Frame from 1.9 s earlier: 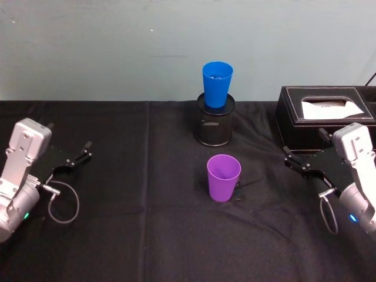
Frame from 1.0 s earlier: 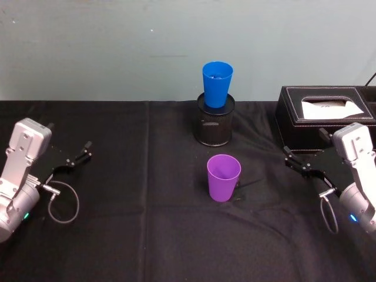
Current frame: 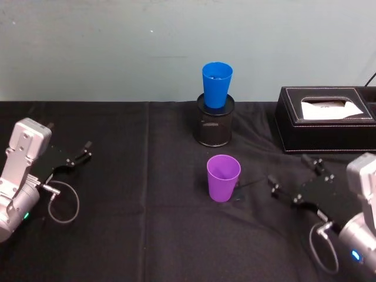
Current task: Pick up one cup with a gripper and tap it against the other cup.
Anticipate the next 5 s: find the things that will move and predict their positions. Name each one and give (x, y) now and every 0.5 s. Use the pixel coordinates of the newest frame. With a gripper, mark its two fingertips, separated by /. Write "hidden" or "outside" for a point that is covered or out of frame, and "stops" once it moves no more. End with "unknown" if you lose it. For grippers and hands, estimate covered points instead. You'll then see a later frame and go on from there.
purple plastic cup: (223, 177) (223, 177) (223, 177) (223, 177) (223, 177) (223, 177) (223, 176) (223, 153) (223, 135) (223, 127) (223, 125)
robot's right gripper: (270, 178)/(302, 158) (238, 198)/(266, 176) (220, 190)/(247, 168) (208, 180)/(234, 158) (203, 177)/(229, 156) (204, 176)/(228, 157) (206, 172)/(225, 157) (206, 146)/(226, 130) (205, 127)/(225, 112) (204, 119)/(224, 103) (204, 119)/(224, 103)

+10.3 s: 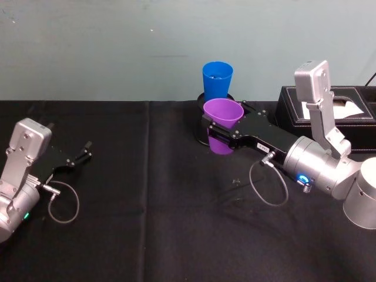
purple plastic cup: (223, 125) (221, 130) (224, 123) (227, 112) (228, 102) (227, 94) (226, 88) (225, 84) (225, 83) stops
robot's right gripper: (204, 119)/(225, 104) (202, 124)/(222, 109) (208, 115)/(228, 103) (211, 104)/(231, 92) (211, 93)/(231, 82) (210, 84)/(230, 74) (209, 79)/(229, 69) (209, 75)/(229, 66) (208, 74)/(229, 64) stops

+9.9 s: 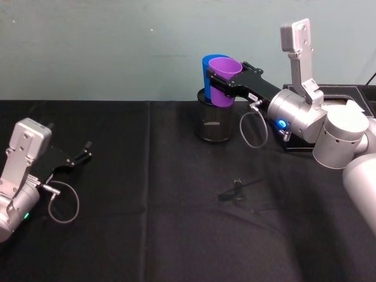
purple plastic cup: (224, 81) (222, 88) (233, 132) (231, 154) (230, 176) (230, 179) stops
robot's right gripper: (208, 72)/(228, 63) (206, 81)/(226, 71) (215, 131)/(235, 116) (216, 167)/(237, 152) (213, 171)/(234, 157) (212, 173)/(233, 159) (209, 175)/(237, 156) (231, 141)/(263, 124) (275, 130)/(311, 120) (271, 138)/(307, 128) (272, 136)/(308, 127)

